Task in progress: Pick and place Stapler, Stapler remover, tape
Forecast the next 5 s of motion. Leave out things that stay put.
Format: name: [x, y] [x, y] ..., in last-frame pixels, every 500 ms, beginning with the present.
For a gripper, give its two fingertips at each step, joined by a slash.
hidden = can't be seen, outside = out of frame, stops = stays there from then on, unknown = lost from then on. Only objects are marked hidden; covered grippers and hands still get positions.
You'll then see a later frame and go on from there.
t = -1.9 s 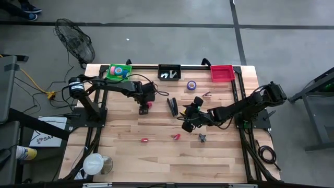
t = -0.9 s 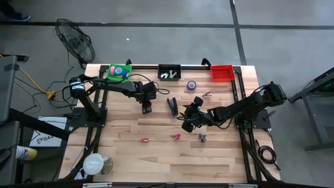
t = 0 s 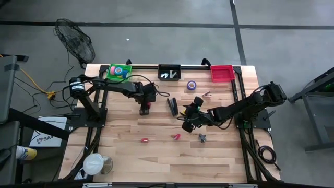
pink mini stapler: [149, 105] [149, 105] [150, 105] [159, 107] [168, 110] [171, 111] [172, 111] [173, 111] [173, 111] [183, 100] hidden
robot's left gripper: [148, 103]/[148, 108] [147, 104]/[147, 108] [148, 105]/[148, 107] [159, 108]/[158, 110] [167, 108]/[167, 110] [170, 109]/[170, 110] [172, 109]/[172, 110] [173, 109]/[173, 111] [173, 109]/[173, 111] [166, 100]/[166, 107] [160, 101]/[160, 107]
robot's right gripper: [179, 113]/[182, 107] [179, 113]/[182, 107] [179, 113]/[182, 107] [175, 118]/[177, 111] [174, 119]/[175, 112] [174, 116]/[174, 110] [173, 115]/[173, 108] [173, 113]/[173, 110] [173, 112]/[173, 111] [180, 103]/[181, 102] [208, 78]/[209, 77]

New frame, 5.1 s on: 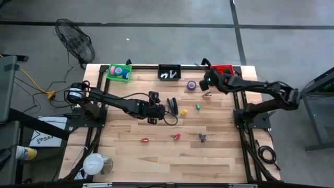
robot's left gripper: [160, 101]/[160, 107] [161, 103]/[160, 109] [161, 104]/[160, 110] [153, 105]/[153, 112] [145, 122]/[145, 128] [144, 133]/[143, 140] [145, 135]/[145, 142] [145, 136]/[144, 143] [145, 136]/[144, 142] [144, 137]/[144, 142] [151, 131]/[151, 132]
robot's right gripper: [210, 76]/[211, 75] [216, 73]/[218, 72] [216, 73]/[220, 72] [210, 73]/[216, 71] [198, 83]/[202, 79] [194, 93]/[198, 88] [193, 98]/[197, 92] [193, 101]/[196, 95] [192, 103]/[195, 97] [192, 103]/[195, 97] [189, 109]/[192, 103]

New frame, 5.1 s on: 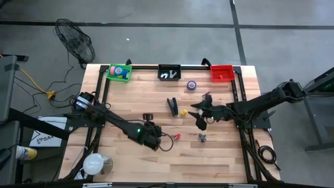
pink mini stapler: hidden [168, 116] [172, 107] [172, 106] [171, 106] [171, 106] [171, 107] [170, 108] [170, 108] [169, 109] [176, 103]
robot's left gripper: [155, 126]/[155, 127] [167, 114]/[167, 115] [170, 105]/[171, 106] [169, 104]/[170, 105] [169, 104]/[170, 105] [169, 103]/[170, 105] [169, 104]/[170, 105] [169, 105]/[170, 106] [169, 105]/[170, 106] [169, 105]/[171, 109] [166, 104]/[168, 109]
robot's right gripper: [188, 113]/[190, 107] [192, 112]/[194, 107] [177, 113]/[181, 106] [172, 112]/[176, 106] [171, 112]/[174, 105] [170, 112]/[173, 105] [170, 112]/[172, 106] [169, 110]/[171, 108] [169, 110]/[170, 108] [169, 111]/[169, 109] [172, 106]/[173, 104]

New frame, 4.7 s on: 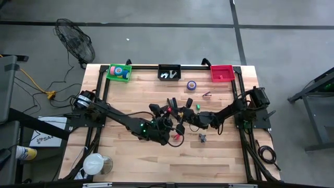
pink mini stapler: [169, 109] [181, 99] [202, 84] hidden hidden hidden hidden hidden hidden hidden [223, 74]
robot's left gripper: [168, 105]/[170, 110] [163, 104]/[164, 109] [156, 99]/[158, 104] [155, 97]/[157, 102] [159, 99]/[161, 105] [165, 104]/[166, 110] [164, 104]/[165, 110] [159, 105]/[160, 110] [145, 106]/[146, 111] [137, 104]/[138, 110] [135, 103]/[135, 109]
robot's right gripper: [169, 111]/[169, 109] [180, 99]/[181, 98] [205, 80]/[207, 79] [216, 72]/[217, 72] [219, 71]/[221, 71] [218, 72]/[222, 71] [212, 75]/[218, 72] [208, 75]/[213, 72] [203, 81]/[208, 77] [195, 95]/[198, 89] [190, 123]/[188, 115]

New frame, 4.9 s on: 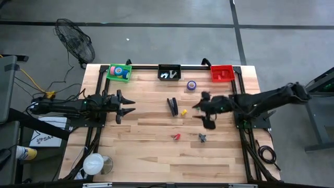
robot's right gripper: [192, 117]/[191, 109] [183, 134]/[180, 127] [177, 139]/[174, 132] [178, 139]/[174, 133] [179, 140]/[174, 134] [178, 141]/[174, 136] [177, 139]/[175, 137] [184, 122]/[184, 120] [199, 90]/[201, 89] [211, 74]/[213, 73] [215, 70]/[217, 70]

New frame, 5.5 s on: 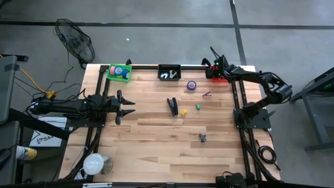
robot's right gripper: [215, 72]/[217, 72] [211, 72]/[216, 71] [206, 73]/[211, 71] [199, 93]/[200, 87] [204, 98]/[205, 90] [208, 100]/[208, 92] [208, 98]/[206, 91] [209, 98]/[207, 91] [208, 99]/[207, 92] [210, 100]/[209, 94] [208, 99]/[208, 97]

